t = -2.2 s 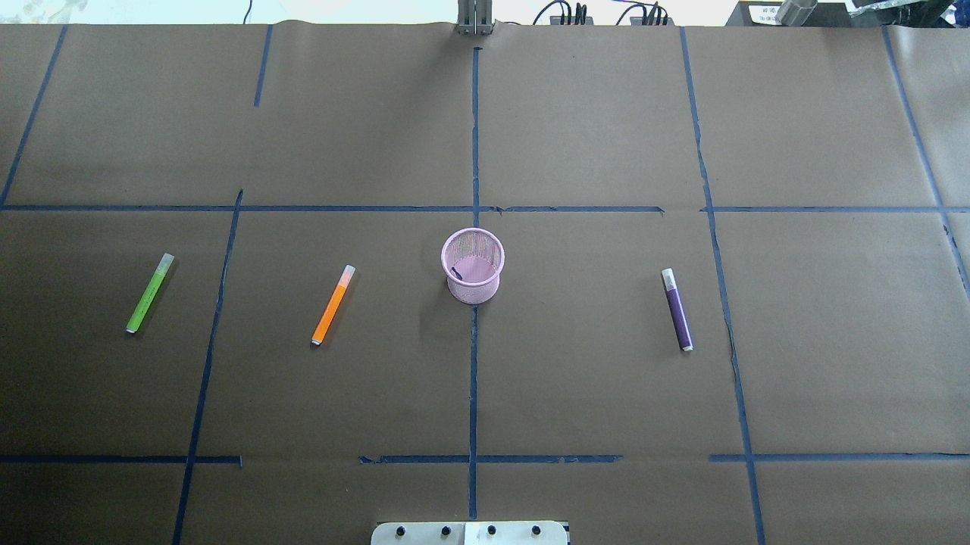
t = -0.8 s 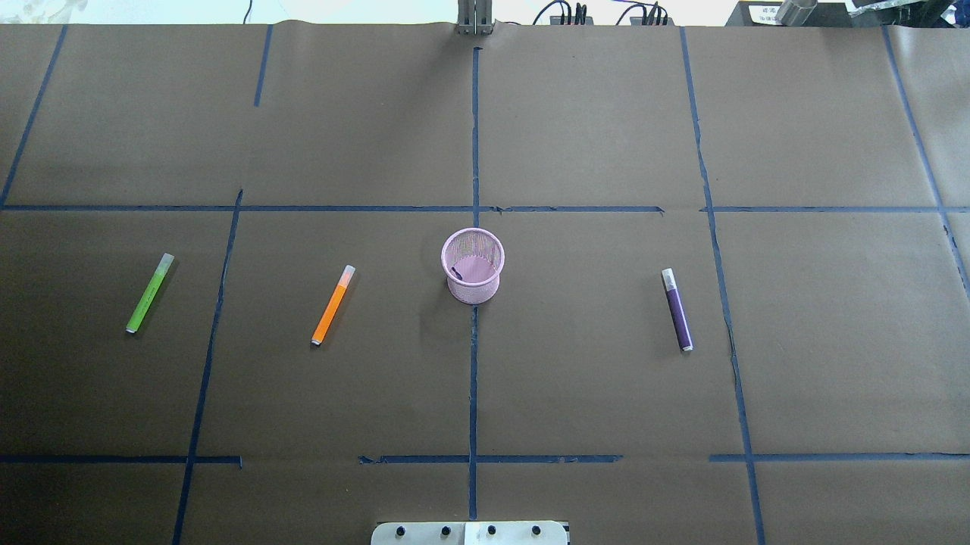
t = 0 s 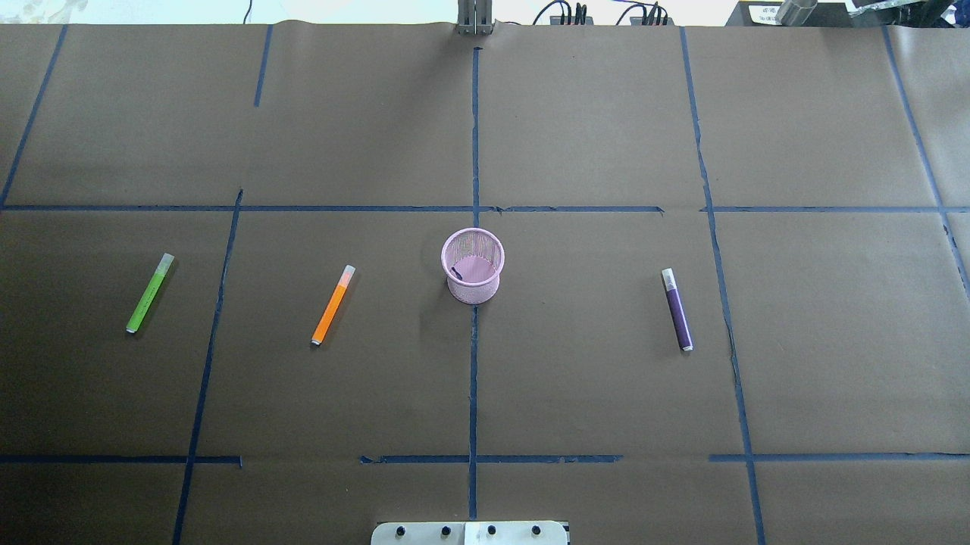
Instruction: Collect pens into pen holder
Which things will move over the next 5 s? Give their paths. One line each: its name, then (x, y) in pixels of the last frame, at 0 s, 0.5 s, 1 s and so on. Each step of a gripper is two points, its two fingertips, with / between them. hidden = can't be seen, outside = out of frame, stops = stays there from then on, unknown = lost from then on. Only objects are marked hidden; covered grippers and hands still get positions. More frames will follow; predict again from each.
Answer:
robot's left gripper: outside outside outside/(2, 209) (25, 202)/(74, 219) (101, 239)/(153, 251) (125, 259)/(178, 270) (134, 262)/(185, 274) (138, 263)/(187, 274) (146, 266)/(184, 275) (155, 269)/(179, 274) (160, 270)/(177, 274)

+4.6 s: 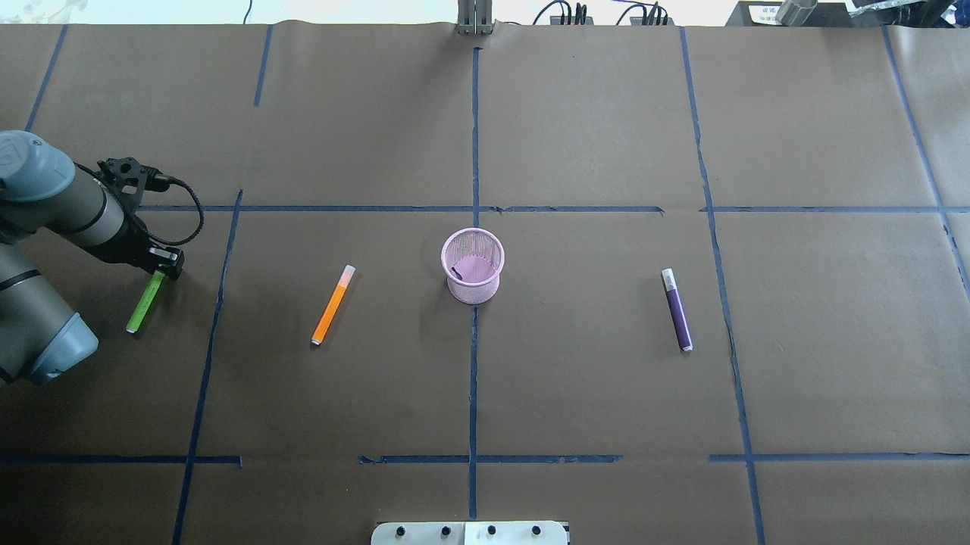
green pen: (150, 294) (153, 294) (156, 294) (159, 280) (203, 221) (292, 173) (386, 168) (437, 176) (456, 183) (464, 202) (468, 218)
robot's left gripper: (155, 269)/(179, 274) (161, 270)/(176, 274) (166, 269)/(175, 272) (168, 247)/(178, 249) (227, 169)/(236, 172) (296, 124)/(306, 127) (388, 136)/(397, 139) (433, 144)/(442, 147) (451, 158)/(460, 161) (460, 179)/(469, 182) (465, 197)/(474, 200)

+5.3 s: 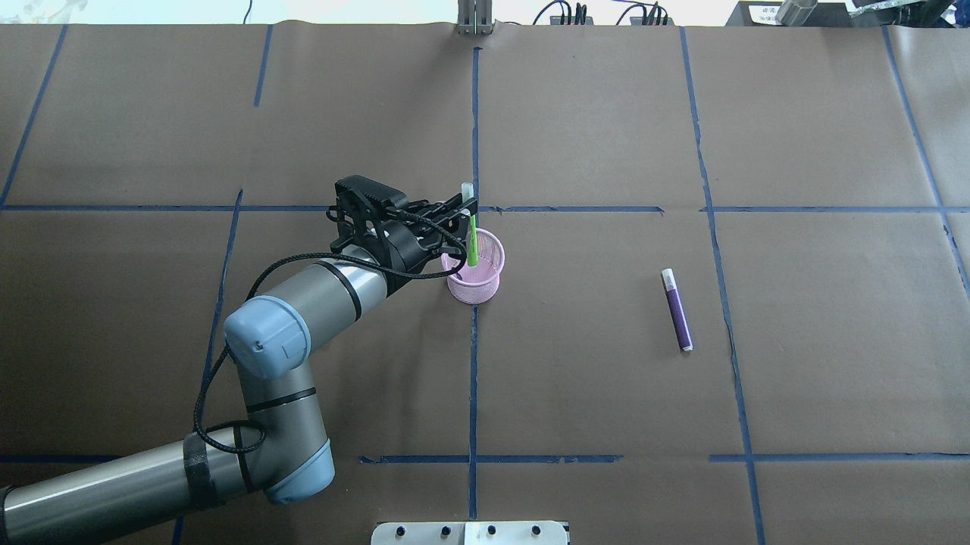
green pen: (470, 224) (476, 257) stops
robot's left gripper: (465, 201)/(478, 205) (450, 195)/(499, 213) (435, 151)/(493, 174) (358, 127)/(413, 149) (338, 137)/(391, 158) (336, 142)/(389, 163) stops

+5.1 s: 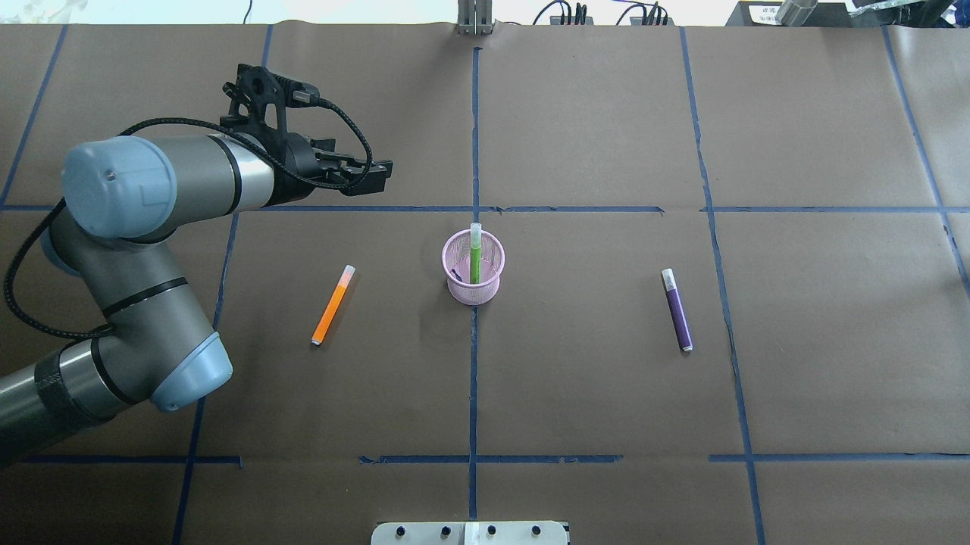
yellow pen: hidden hidden hidden (838, 123) (702, 129) (591, 164) (526, 193) (491, 211) (481, 227) (474, 244) (468, 257)
robot's left gripper: (336, 147)/(388, 168) (329, 164)/(380, 184) (315, 203)/(364, 220) (303, 229)/(352, 246) (304, 242)/(353, 258) (312, 259)/(361, 274) stops
robot's right gripper: outside outside (967, 135)/outside (851, 97)/(861, 94) (688, 106)/(698, 103) (590, 138)/(600, 135) (503, 176)/(514, 173) (478, 198)/(490, 195) (478, 215)/(489, 212) (465, 218)/(477, 214) (442, 227)/(495, 209)

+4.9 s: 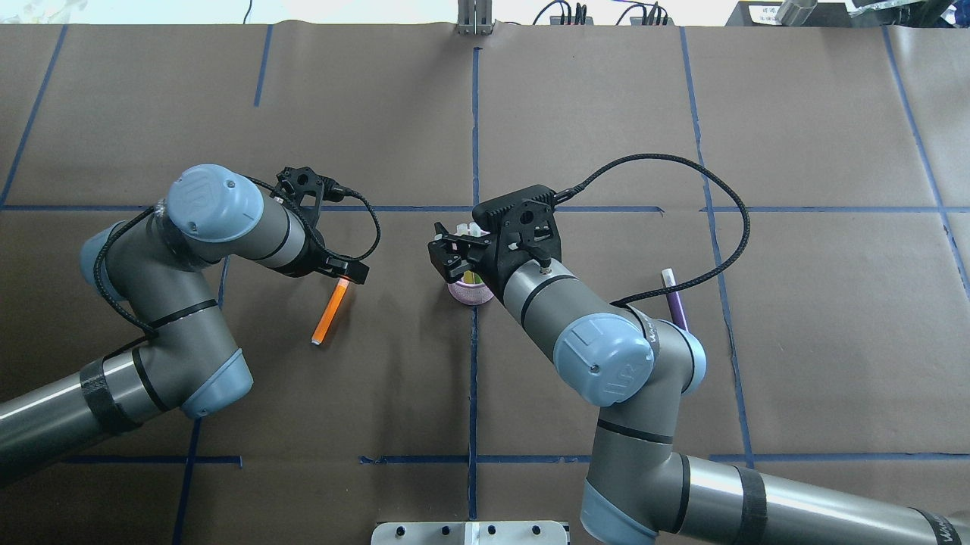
orange pen: (333, 306) (333, 306) (333, 306) (333, 306) (333, 306) (336, 304) (339, 294) (346, 266) (385, 235) (421, 208) (438, 205)
robot's left gripper: (310, 262)/(358, 277) (314, 262)/(362, 276) (317, 271)/(365, 286) (322, 281)/(367, 294) (331, 285)/(359, 293) (340, 287)/(349, 289) (344, 274)/(353, 277) (354, 222)/(364, 225) (392, 177)/(402, 178) (429, 185)/(438, 188) (437, 178)/(446, 182)
robot's right gripper: (444, 226)/(493, 210) (460, 217)/(519, 195) (528, 196)/(587, 178) (564, 181)/(623, 168) (567, 178)/(626, 166) (567, 178)/(626, 166) (573, 182)/(632, 171) (622, 205)/(681, 199) (671, 232)/(729, 230) (680, 239)/(738, 236) (679, 239)/(737, 236)

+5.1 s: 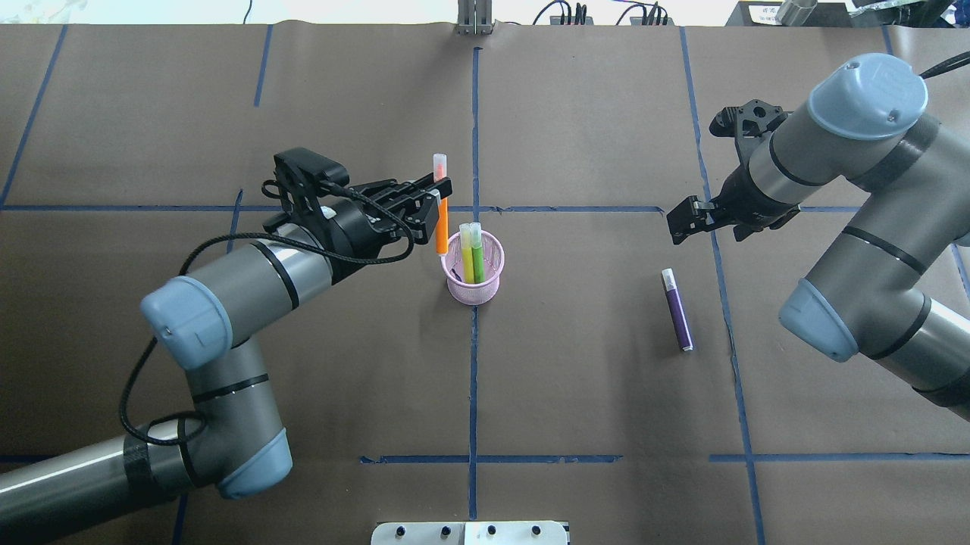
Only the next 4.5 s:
orange pen: (441, 204) (470, 215) (472, 224) (480, 255) (485, 271) stops
robot's left gripper: (441, 181)/(450, 185) (467, 192)/(477, 195) (468, 196)/(477, 200) (468, 202)/(488, 209) (460, 194)/(511, 214) (446, 183)/(507, 206) (393, 193)/(453, 218) (381, 190)/(440, 214) stops
robot's right gripper: (679, 239)/(736, 236) (679, 239)/(737, 236) (679, 240)/(737, 237) (679, 240)/(736, 237) (676, 245)/(733, 242) (660, 250)/(715, 249) (643, 269)/(697, 267) (650, 280)/(704, 277) (656, 285)/(698, 282) (664, 286)/(685, 284)

